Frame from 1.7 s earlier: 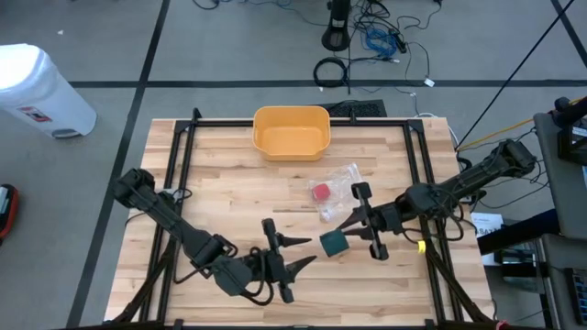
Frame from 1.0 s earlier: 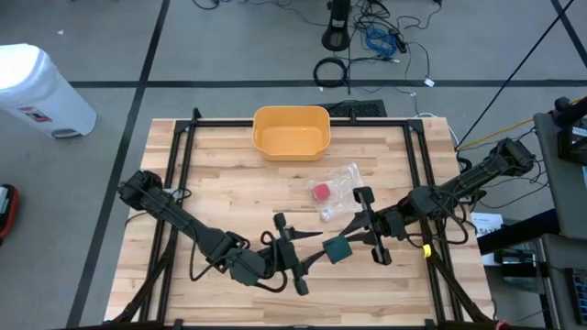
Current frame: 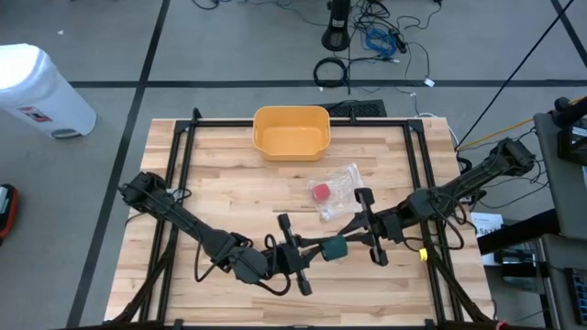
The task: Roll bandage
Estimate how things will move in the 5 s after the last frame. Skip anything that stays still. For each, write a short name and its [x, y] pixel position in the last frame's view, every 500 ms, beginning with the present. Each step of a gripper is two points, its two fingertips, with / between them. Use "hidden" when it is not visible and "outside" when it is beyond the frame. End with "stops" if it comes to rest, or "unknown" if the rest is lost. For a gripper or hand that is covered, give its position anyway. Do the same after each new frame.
dark green bandage roll: [334, 247] [333, 259] [331, 270] [332, 273] [332, 274] [332, 274] [332, 274] [333, 275] [340, 275] [356, 274] [377, 282]
robot's left gripper: [329, 241]/[330, 242] [328, 248]/[329, 253] [330, 253]/[331, 257] [330, 261]/[331, 265] [330, 261]/[331, 266] [330, 261]/[331, 266] [330, 261]/[330, 266] [329, 261]/[331, 267] [326, 256]/[329, 278] [308, 234]/[316, 252] [325, 204]/[329, 220]
robot's right gripper: [337, 237]/[336, 234] [354, 248]/[353, 239] [344, 270]/[347, 266] [343, 280]/[346, 278] [344, 277]/[348, 274] [338, 274]/[341, 270] [336, 270]/[338, 268] [337, 270]/[338, 268] [340, 270]/[341, 269] [357, 265]/[359, 263] [386, 282]/[388, 280]

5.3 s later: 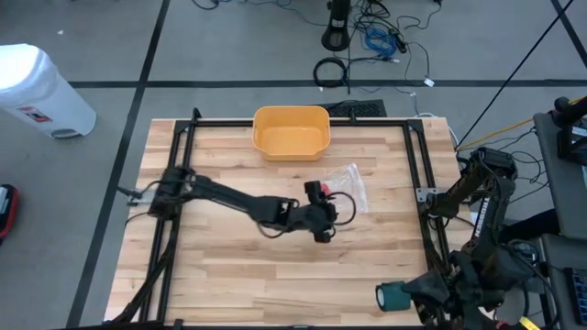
dark green bandage roll: [393, 296] [394, 293] [394, 293] [393, 293] [393, 293] [393, 292] [393, 292] [390, 288] [384, 281] stops
clear plastic zip bag: [338, 192] [333, 194] [316, 200] [302, 204] [302, 204] [299, 205] [296, 206] stops
red bandage roll: [321, 192] [316, 191] [299, 192] [285, 193] [283, 193] [285, 193] stops
robot's left gripper: [334, 197]/[337, 212] [330, 191]/[332, 204] [289, 198]/[291, 211] [309, 202]/[314, 218] [324, 198]/[329, 212] [317, 198]/[321, 211] [306, 226]/[309, 239] [311, 219]/[315, 233] [310, 220]/[314, 234] [307, 212]/[311, 225] [301, 218]/[304, 231]
robot's right gripper: [401, 293]/[402, 290] [402, 290]/[403, 288] [401, 290]/[403, 288] [401, 289]/[403, 287] [401, 289]/[403, 287] [401, 289]/[403, 287] [401, 289]/[403, 287] [398, 285]/[400, 283] [391, 278]/[392, 276] stops

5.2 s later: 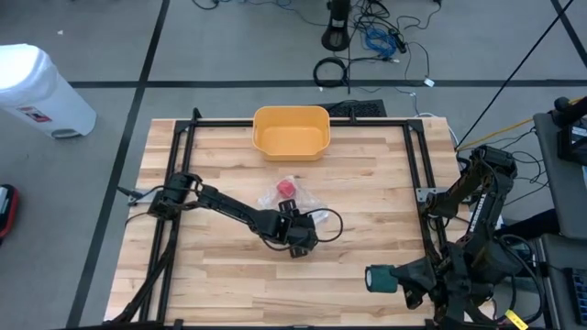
clear plastic zip bag: [293, 204] [292, 201] [291, 198] [290, 196] [289, 194] stops
red bandage roll: [286, 188] [285, 185] [284, 183] [282, 180] [282, 178] stops
robot's left gripper: [301, 217]/[304, 230] [301, 214]/[304, 227] [296, 212]/[299, 224] [295, 207]/[298, 219] [292, 208]/[295, 221] [292, 205]/[295, 216] stops

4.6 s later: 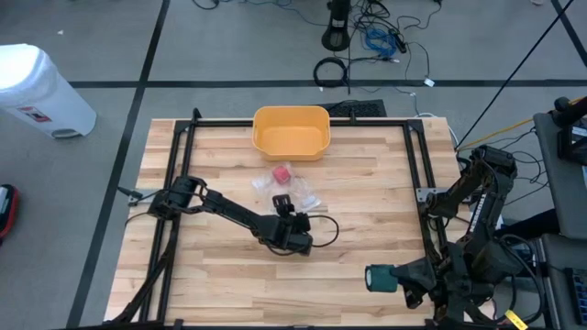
dark green bandage roll: [382, 279] [382, 279] [382, 279] [382, 279] [382, 279] [381, 278] [377, 275] [361, 263] [334, 229] [320, 213] [318, 214]
clear plastic zip bag: [286, 192] [286, 191] [285, 190] [282, 190] [281, 189] [282, 190] [290, 196] [314, 208] [321, 217] stops
red bandage roll: [281, 174] [281, 174] [280, 173] [280, 173] [279, 171] [279, 173] [291, 187] [327, 214] hidden hidden hidden
robot's left gripper: [293, 204]/[296, 214] [291, 203]/[293, 213] [288, 196]/[290, 206] [284, 199]/[286, 208] [284, 194]/[286, 202] [284, 201]/[284, 201] [292, 202]/[292, 202] [300, 191]/[300, 191] [310, 198]/[310, 198] stops
robot's right gripper: [389, 275]/[391, 273] [389, 275]/[391, 273] [389, 275]/[391, 273] [389, 275]/[391, 273] [389, 275]/[391, 273] [389, 275]/[391, 273] [386, 273]/[388, 271] [370, 261]/[371, 259] [342, 228]/[343, 226] [329, 210]/[330, 208] [325, 210]/[325, 208]

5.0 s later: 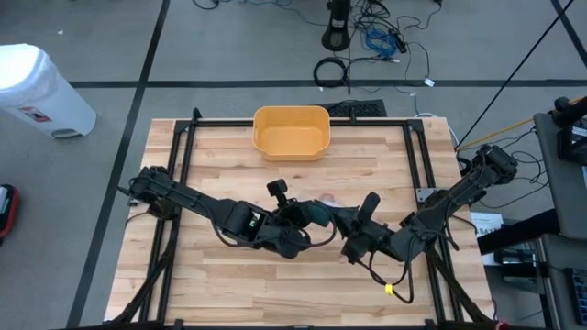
clear plastic zip bag: [320, 214] [317, 213] [314, 208] [312, 202] [310, 195] [307, 194] [308, 199] [311, 207] [318, 214] [322, 220] [321, 228]
red bandage roll: hidden hidden [302, 200] [304, 192] [306, 184] [301, 184] [297, 194] [296, 203] hidden hidden [326, 227]
robot's left gripper: [311, 199]/[311, 199] [310, 198]/[310, 198] [309, 196]/[309, 197] [309, 197]/[310, 198] [312, 204]/[312, 204] [312, 202]/[312, 202] [316, 205]/[316, 206] [322, 214]/[322, 215] [320, 216]/[320, 216] [318, 217]/[318, 217] [317, 222]/[317, 223]
robot's right gripper: [325, 210]/[325, 208] [325, 211]/[325, 209] [325, 214]/[325, 212] [324, 217]/[324, 215] [324, 206]/[325, 204] [328, 198]/[329, 196] [325, 198]/[326, 196] [316, 214]/[317, 211] [320, 228]/[321, 218] [333, 232]/[333, 220] [343, 242]/[342, 231]

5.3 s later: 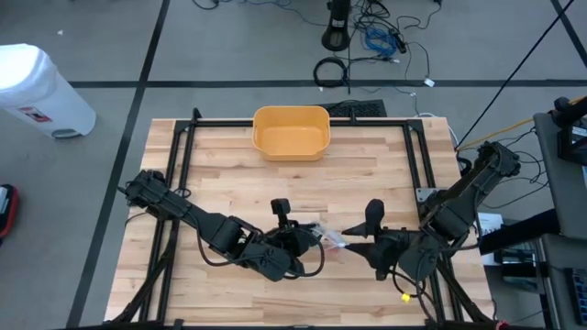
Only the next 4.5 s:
clear plastic zip bag: [322, 237] [324, 241] [327, 246] [329, 248] stops
red bandage roll: [327, 242] [330, 246] [332, 250] [335, 252] [338, 251] [341, 249] [342, 250] [341, 250] [339, 252] [335, 253]
robot's left gripper: [316, 223]/[316, 223] [316, 223]/[316, 223] [315, 225]/[317, 240] [329, 233]/[332, 255] [336, 223]/[341, 242] [339, 233]/[340, 245] [338, 227]/[340, 238] [340, 236]/[340, 239] stops

